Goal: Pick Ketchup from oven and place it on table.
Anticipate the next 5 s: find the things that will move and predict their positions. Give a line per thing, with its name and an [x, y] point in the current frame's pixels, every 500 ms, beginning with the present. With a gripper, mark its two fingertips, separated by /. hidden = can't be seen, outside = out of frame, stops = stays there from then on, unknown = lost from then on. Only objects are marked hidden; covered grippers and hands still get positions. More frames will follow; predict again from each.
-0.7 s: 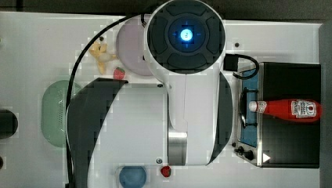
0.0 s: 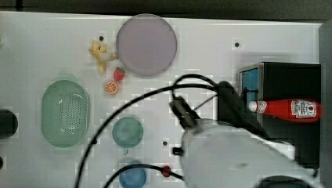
red ketchup bottle: [286, 110] [286, 110] [286, 110] [286, 110] [286, 110] [287, 109] [289, 108] [285, 95] [261, 83] [225, 79] hidden
robot gripper: [228, 106]/[215, 136] [264, 101]/[255, 132] [297, 96]/[292, 128] [296, 96]/[291, 127] [295, 96]/[291, 125] [295, 98]/[290, 123] [297, 99]/[291, 120] [292, 85]/[289, 107] [267, 71]/[269, 95] [207, 64]/[210, 90] [163, 75]/[163, 98]

